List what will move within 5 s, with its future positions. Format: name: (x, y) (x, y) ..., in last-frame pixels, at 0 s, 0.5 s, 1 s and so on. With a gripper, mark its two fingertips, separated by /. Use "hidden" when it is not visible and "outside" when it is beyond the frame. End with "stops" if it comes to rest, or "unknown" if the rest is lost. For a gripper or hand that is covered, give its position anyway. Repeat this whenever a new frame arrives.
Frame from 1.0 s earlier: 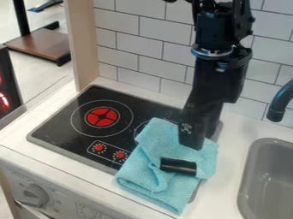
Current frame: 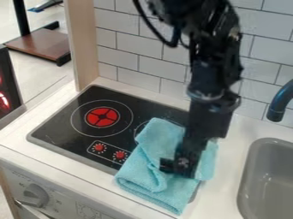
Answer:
light blue cloth with black tabs: (166, 165) (166, 165) (166, 165) (166, 165) (167, 164) (168, 163) (169, 161) (172, 155) stops
black robot gripper: (183, 177)/(194, 161) (180, 182)/(190, 166) (176, 177)/(186, 161) (170, 187)/(181, 169) (176, 176)/(185, 162) (186, 161)/(192, 151) (195, 145)/(199, 140) (205, 120)/(208, 116) (206, 112)/(209, 108) (204, 124)/(207, 119) (199, 126)/(205, 117)

